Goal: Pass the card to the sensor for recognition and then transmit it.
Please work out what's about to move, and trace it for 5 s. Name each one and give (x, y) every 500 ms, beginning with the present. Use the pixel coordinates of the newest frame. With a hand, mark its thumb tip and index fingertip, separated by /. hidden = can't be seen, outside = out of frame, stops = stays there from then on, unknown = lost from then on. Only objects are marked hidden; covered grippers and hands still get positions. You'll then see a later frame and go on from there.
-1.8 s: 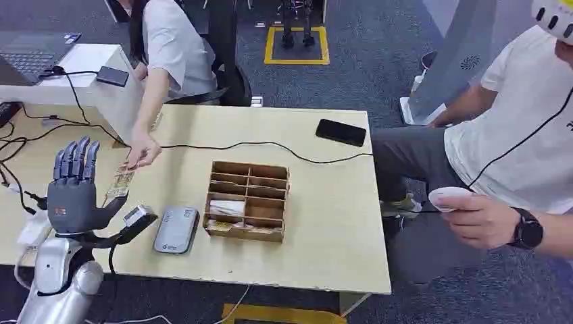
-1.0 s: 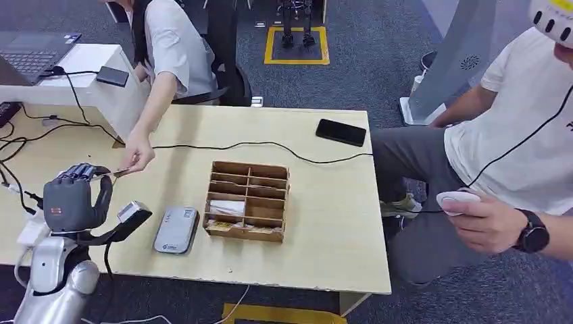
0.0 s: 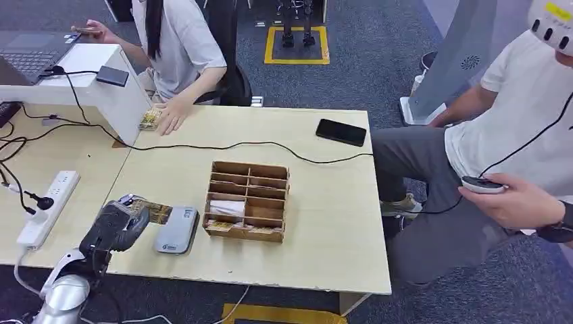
gold patterned card: (152, 211) (164, 216) (172, 217) (167, 219) (156, 226) (147, 231) (145, 229) (126, 202) (96, 149) (105, 125) (127, 123)
robot hand: (146, 209)/(139, 199) (161, 215)/(153, 204) (171, 215)/(162, 204) (168, 218)/(158, 208) (157, 225)/(146, 216) (149, 230)/(136, 222) (145, 229)/(132, 229) (122, 204)/(108, 207) (99, 154)/(84, 149) (119, 138)/(98, 122) (140, 154)/(107, 118)
woman's hand, right in image: (155, 106)/(156, 124) (154, 108)/(151, 124) (153, 107)/(149, 124) (153, 106)/(150, 124) (153, 106)/(151, 124) (154, 106)/(153, 123) (162, 110)/(162, 122) (165, 113)/(165, 120) (146, 110)/(149, 123) (131, 107)/(136, 129) (141, 110)/(143, 126)
woman's hand, left in image: (88, 22)/(74, 30) (95, 26)/(82, 32) (100, 27)/(86, 33) (102, 32)/(87, 37) outside outside outside outside outside outside outside
operator's hand with wristwatch: (486, 177)/(459, 189) (456, 177)/(434, 190) (434, 189)/(416, 204) (425, 210)/(410, 226) (423, 226)/(410, 243) (424, 229)/(410, 246) (449, 217)/(428, 231) (461, 181)/(435, 188) (434, 138)/(408, 140) (434, 133)/(409, 134) (481, 129)/(457, 128)

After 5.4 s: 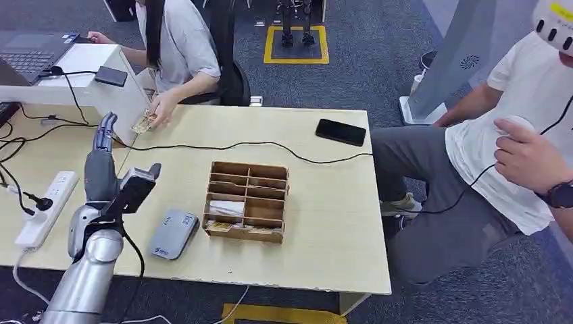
wooden card organizer: (246, 201) (246, 201) (246, 201) (246, 201) (246, 201) (246, 201) (246, 201) (245, 202) (241, 207) (238, 210) (238, 211)
robot hand: (158, 166)/(114, 115) (199, 217)/(186, 174) (233, 257)/(244, 221) (233, 253)/(244, 215) (234, 249)/(243, 209) (234, 244)/(242, 204) (231, 240)/(237, 203) (228, 236)/(233, 205) (228, 236)/(232, 217) (228, 235)/(232, 224) (228, 232)/(231, 223)
woman's hand, right in image: (149, 112)/(149, 124) (145, 86)/(144, 98) (139, 64)/(137, 74) (129, 55)/(128, 65) (118, 46)/(120, 56) (111, 40)/(113, 49) (113, 42)/(114, 50) (115, 43)/(115, 52) stops
woman's hand, left in image: (89, 33)/(86, 39) (93, 31)/(83, 37) (96, 30)/(82, 36) (98, 30)/(85, 37) (100, 30)/(89, 38) (102, 31)/(91, 39) (105, 33)/(90, 39) stops
operator's hand with wristwatch: (519, 125)/(496, 123) (486, 143)/(467, 142) (458, 157)/(441, 157) (447, 159)/(429, 160) (437, 161)/(418, 163) (428, 163)/(409, 166) (429, 165)/(410, 168) (430, 167)/(412, 170) (430, 169)/(412, 173) (431, 169)/(413, 172) (440, 159)/(422, 161)

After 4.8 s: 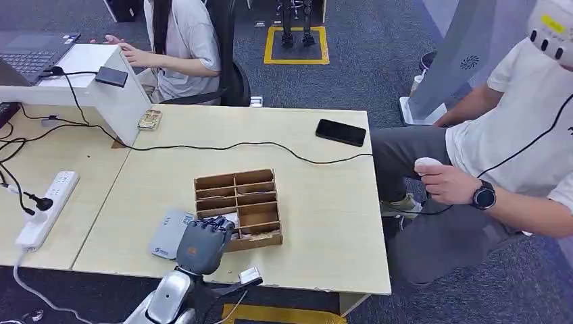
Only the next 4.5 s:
gold and brown card: hidden hidden hidden (213, 218) (189, 196) (165, 174) (156, 160) (151, 142) (141, 110) (149, 119)
robot hand: (228, 235)/(233, 226) (227, 226)/(230, 218) (226, 218)/(229, 211) (215, 207)/(219, 200) (190, 184)/(193, 177) (164, 161)/(168, 154) (155, 149)/(154, 139) (146, 154)/(131, 129) (104, 177)/(66, 131) outside
woman's hand, right in image: (119, 44)/(117, 53) (119, 43)/(116, 48) (126, 45)/(123, 46) (138, 58)/(140, 67) (139, 88)/(149, 102) (141, 118)/(158, 137) (149, 137)/(163, 154) (161, 135)/(160, 150) (148, 104)/(144, 113) (147, 110)/(148, 119)
operator's hand with wristwatch: (433, 166)/(415, 168) (445, 154)/(427, 156) (447, 153)/(429, 154) (445, 153)/(427, 155) (440, 153)/(421, 157) (435, 153)/(415, 159) (434, 159)/(412, 165) (466, 205)/(448, 211) (548, 290)/(543, 298) outside

